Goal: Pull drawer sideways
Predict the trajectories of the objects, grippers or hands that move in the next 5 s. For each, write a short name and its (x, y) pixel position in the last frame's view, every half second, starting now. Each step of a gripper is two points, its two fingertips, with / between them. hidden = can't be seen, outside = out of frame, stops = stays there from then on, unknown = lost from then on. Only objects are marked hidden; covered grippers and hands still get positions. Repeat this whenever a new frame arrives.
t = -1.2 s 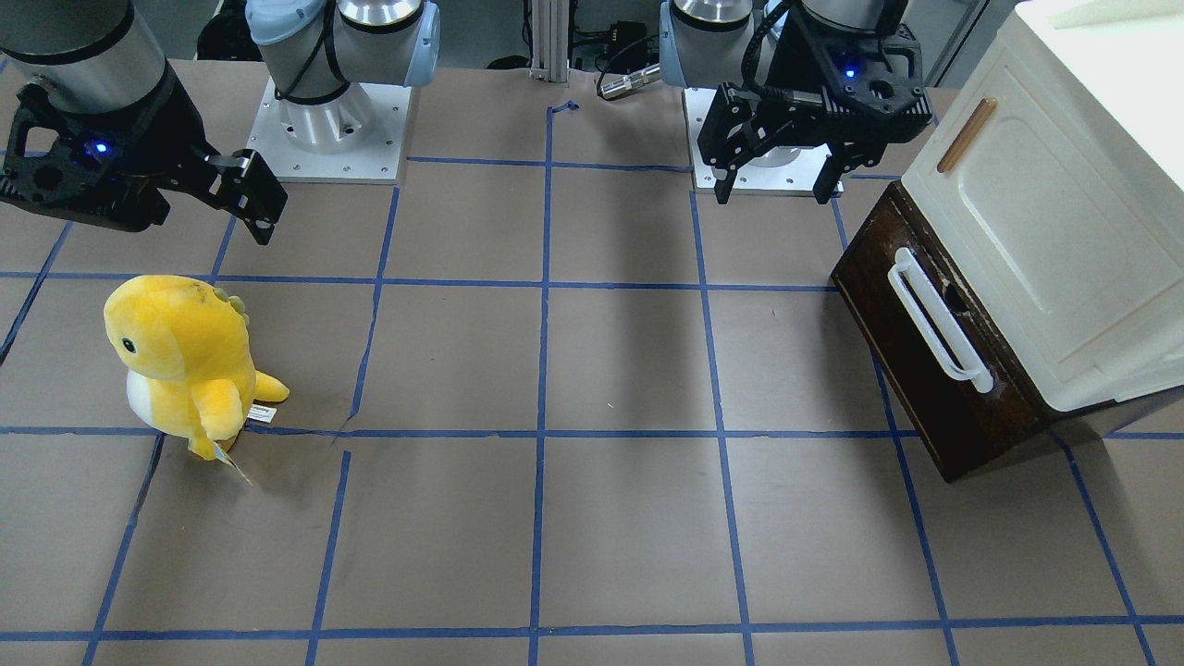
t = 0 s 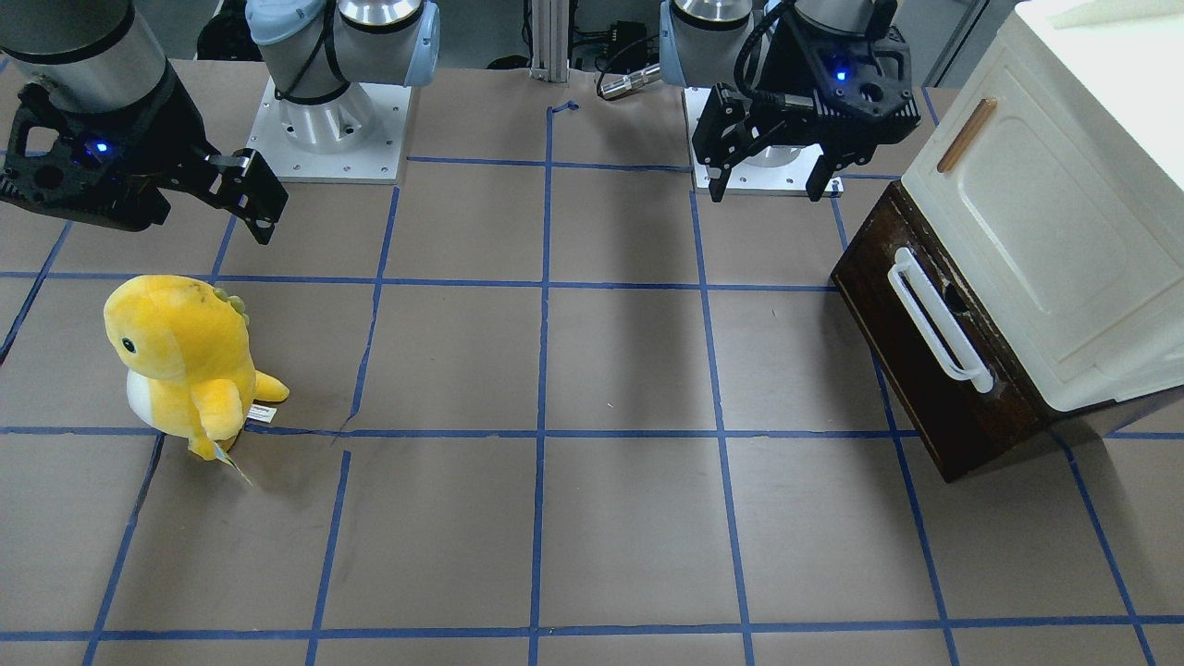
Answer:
robot's left gripper: (806, 198)/(717, 199) (793, 213)/(707, 216) (775, 240)/(698, 250) (835, 245)/(767, 262) (908, 257)/(848, 270) (932, 287)/(881, 299) (946, 301)/(904, 310) (937, 306)/(918, 310) (936, 306)/(921, 310) (930, 307)/(915, 310) (913, 311)/(899, 314)

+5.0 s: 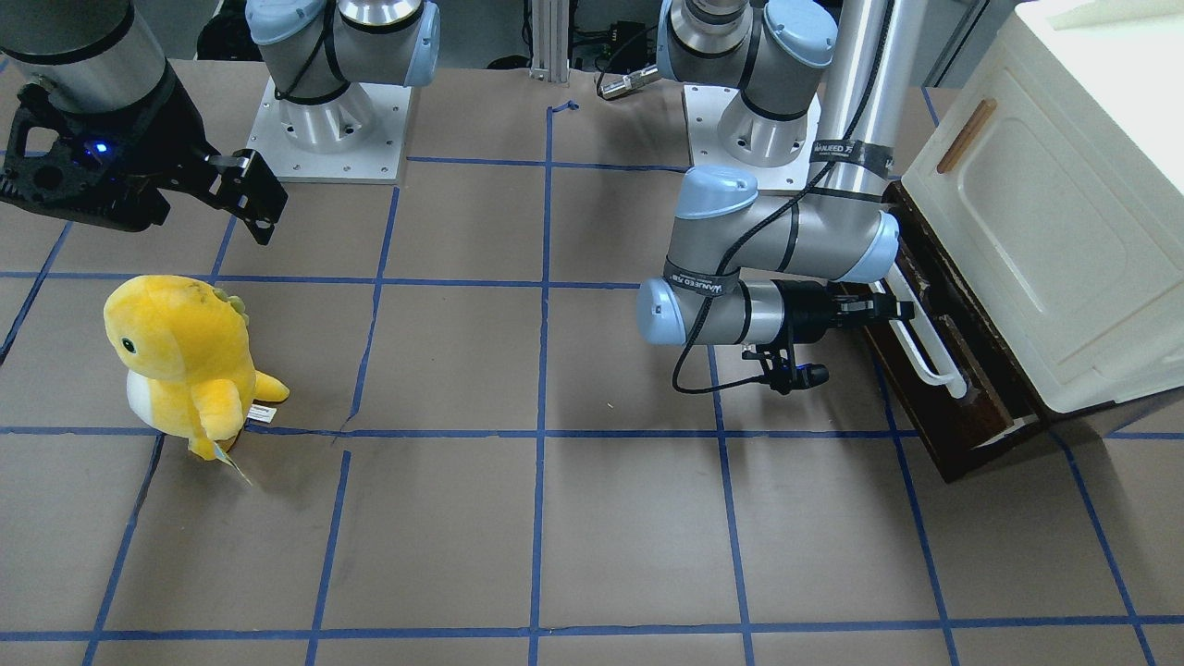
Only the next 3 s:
robot's left gripper: (914, 310)/(899, 313) (894, 315)/(880, 317) (876, 317)/(863, 319) (866, 318)/(853, 320) (870, 312)/(844, 320) (844, 272)/(772, 297) (779, 217)/(691, 228)

